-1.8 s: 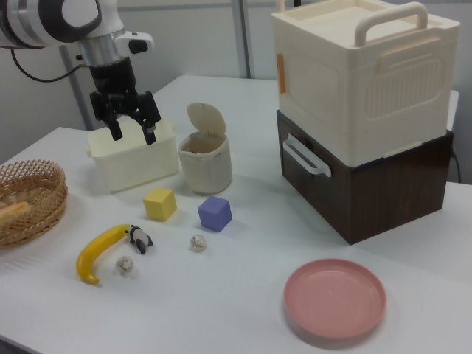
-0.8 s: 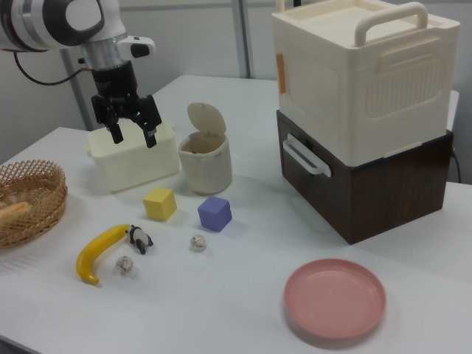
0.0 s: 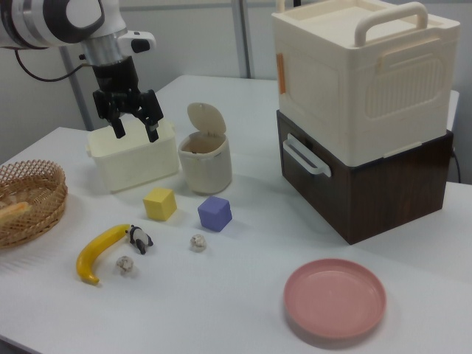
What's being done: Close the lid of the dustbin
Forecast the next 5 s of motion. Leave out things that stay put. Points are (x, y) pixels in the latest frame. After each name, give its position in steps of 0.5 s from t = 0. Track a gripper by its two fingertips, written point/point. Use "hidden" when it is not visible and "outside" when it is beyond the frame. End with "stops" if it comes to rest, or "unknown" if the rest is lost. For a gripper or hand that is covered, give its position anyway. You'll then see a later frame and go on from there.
gripper: (155, 140)/(125, 137) (156, 136)/(126, 133) (149, 139)/(138, 138) (143, 139)/(143, 139) (153, 126)/(153, 126) (174, 111)/(174, 111) (187, 93)/(187, 93) (192, 96)/(192, 96) (197, 96)/(197, 96) (200, 89)/(200, 89) (209, 92)/(209, 92)

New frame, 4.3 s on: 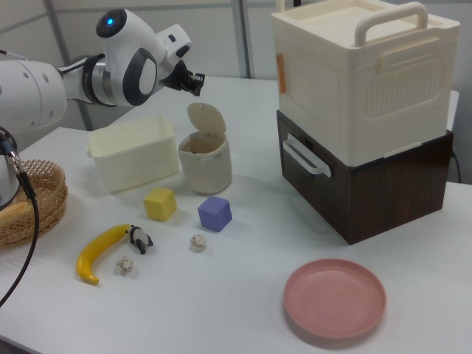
cream dustbin lid: (206, 119) (206, 119) (206, 119) (205, 123) (203, 128) (203, 139) (203, 142) stops
gripper: (199, 93)/(199, 93) (207, 90)/(206, 90) (210, 96)/(210, 96) (207, 111)/(207, 111) (202, 121)/(201, 121) (201, 136)/(201, 136) (200, 144)/(199, 144) (196, 143)/(196, 143) (179, 125)/(179, 125) (156, 125)/(156, 125) (158, 129)/(146, 128)

